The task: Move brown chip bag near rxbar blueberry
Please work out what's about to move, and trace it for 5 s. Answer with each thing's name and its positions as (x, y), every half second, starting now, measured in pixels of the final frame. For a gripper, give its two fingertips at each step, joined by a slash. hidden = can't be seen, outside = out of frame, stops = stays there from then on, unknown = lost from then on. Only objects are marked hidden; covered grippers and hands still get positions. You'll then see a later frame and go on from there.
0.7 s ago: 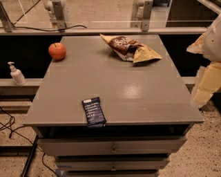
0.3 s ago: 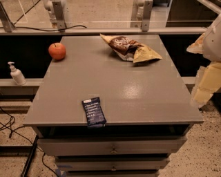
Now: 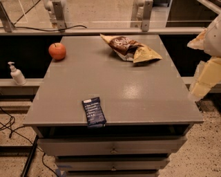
brown chip bag: (131, 49) (131, 49) (131, 49) (131, 49) (131, 49) (131, 49) (132, 50) (131, 51) (125, 54) (112, 61) (92, 70)
robot gripper with yellow fingers: (193, 99)/(187, 46) (173, 81)/(176, 36) (157, 68)/(166, 29) (143, 60)/(158, 28) (134, 59)/(150, 34) (131, 59)/(142, 43) (135, 55)/(140, 48) (138, 51)/(140, 47) (135, 52)/(137, 48) (124, 57)/(126, 53) (106, 64)/(108, 59)

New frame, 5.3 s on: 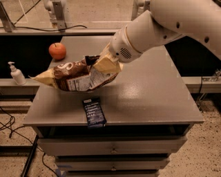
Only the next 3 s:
brown chip bag: (79, 74) (77, 77) (77, 79) (78, 82) (79, 83) (78, 84) (78, 85)
robot gripper with yellow fingers: (94, 67)/(96, 62) (91, 69)/(93, 64) (91, 71)/(93, 66) (92, 74)/(94, 68) (97, 77)/(100, 64) (105, 80)/(108, 56) (113, 84)/(116, 48)

